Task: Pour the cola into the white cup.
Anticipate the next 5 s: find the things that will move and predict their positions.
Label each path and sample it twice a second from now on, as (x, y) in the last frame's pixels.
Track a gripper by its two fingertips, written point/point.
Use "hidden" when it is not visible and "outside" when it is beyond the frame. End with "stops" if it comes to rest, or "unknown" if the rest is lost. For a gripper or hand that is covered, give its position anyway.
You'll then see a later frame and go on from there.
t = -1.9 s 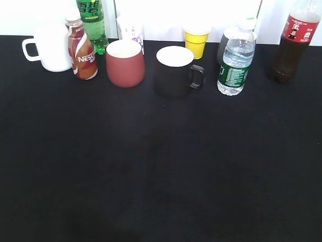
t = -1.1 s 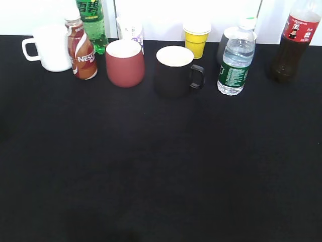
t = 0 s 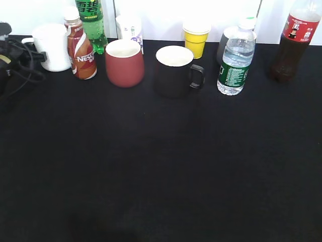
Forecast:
white mug: (51, 48) (61, 61) (72, 74) (82, 88) (82, 86) (82, 84) (89, 88) (99, 95) (109, 101) (109, 109) (105, 108)
cola bottle with red label: (296, 39) (296, 39) (296, 39) (296, 39) (296, 39) (296, 39) (288, 30) (276, 17) (265, 5) (187, 21) (170, 30)
robot's left gripper: (22, 50)/(35, 49) (31, 48)/(33, 48) outside (58, 64)/(61, 65) (57, 59)/(60, 60) (57, 59)/(60, 60) (57, 59)/(60, 60) (57, 59)/(60, 60) (92, 68)/(94, 69) (92, 76)/(95, 78) (86, 79)/(89, 81)
robot's right gripper: outside outside outside outside (289, 48)/(318, 49) (277, 47)/(303, 47) (274, 48)/(289, 48) (293, 7)/(310, 7) (233, 7)/outside (174, 35)/(186, 13) (181, 23)/outside

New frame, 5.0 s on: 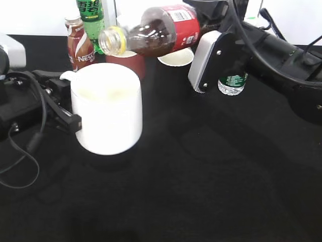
white mug: (105, 108) (105, 107) (105, 107) (106, 106) (105, 99) (95, 88) (78, 74) (63, 61) (48, 47) stops
cola bottle with red label: (170, 30) (171, 30) (171, 31) (172, 32) (174, 25) (193, 19) (226, 21) (258, 29) (291, 36) (297, 33) (304, 29)
robot's left gripper: (86, 79)/(89, 81) (87, 74)/(90, 75) (87, 74)/(90, 76) (87, 75)/(90, 76) (84, 67)/(87, 68) (80, 62)/(82, 63) outside (11, 47)/(13, 46) (25, 45)/(32, 44) outside outside/(4, 52)
robot's right gripper: (181, 23)/outside (185, 20)/outside (185, 18)/outside (186, 17)/outside (184, 17)/outside (180, 12)/outside (225, 39)/(244, 36) (256, 49)/(277, 45) (260, 48)/(281, 44) (309, 40)/outside (284, 37)/(300, 36)

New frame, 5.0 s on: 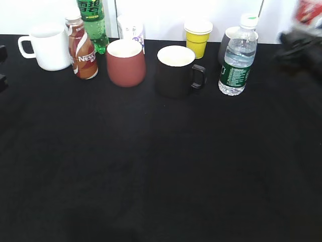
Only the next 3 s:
cola bottle with red label: (304, 29) (290, 39) stops
robot's left gripper: outside/(4, 52) outside/(4, 52) outside outside outside stops
robot's right gripper: (284, 37)/(300, 36) (268, 52)/(290, 51) (292, 65)/(318, 64) (313, 106)/outside outside stops

